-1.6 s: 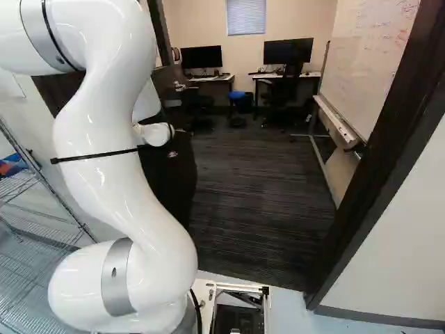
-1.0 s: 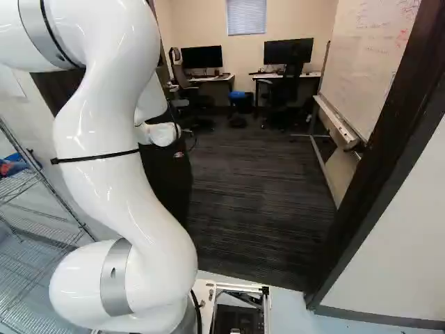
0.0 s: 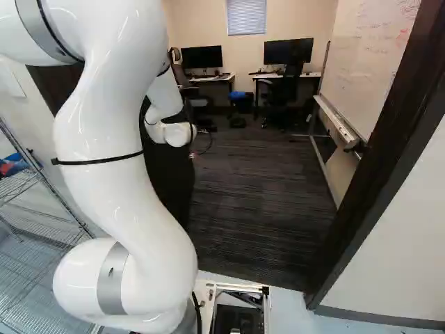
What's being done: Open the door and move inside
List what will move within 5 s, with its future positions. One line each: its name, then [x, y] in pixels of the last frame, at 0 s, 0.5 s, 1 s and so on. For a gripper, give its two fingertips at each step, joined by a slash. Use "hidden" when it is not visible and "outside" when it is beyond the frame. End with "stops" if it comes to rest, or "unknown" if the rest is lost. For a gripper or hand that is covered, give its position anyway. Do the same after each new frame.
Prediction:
black two-finger gripper: [184, 125]/[216, 127] [193, 125]/[224, 128] [201, 126]/[233, 129] [208, 127]/[240, 130] [213, 128]/[246, 132] [212, 129]/[245, 133] [207, 132]/[241, 136] [198, 138]/[234, 142] [189, 144]/[227, 148] [183, 150]/[222, 154] [181, 152]/[222, 157]

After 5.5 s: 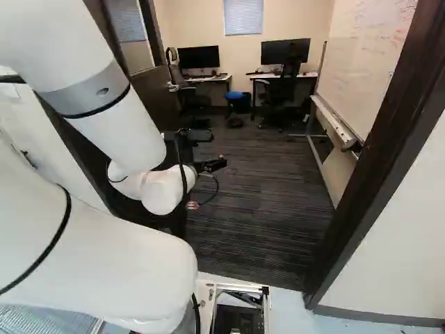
dark wooden door: [145, 111] [117, 119] [96, 127] [84, 134] [72, 142] [65, 151] [58, 161] [54, 170] [52, 180] [54, 190] [55, 200]

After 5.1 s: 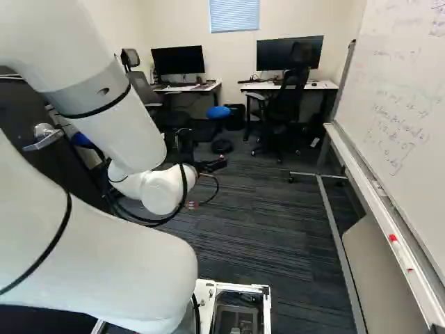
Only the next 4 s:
dark wooden door: [56, 202] [50, 216] [42, 237] [37, 257] [31, 278] [22, 299] [12, 312] [8, 317] [7, 319]

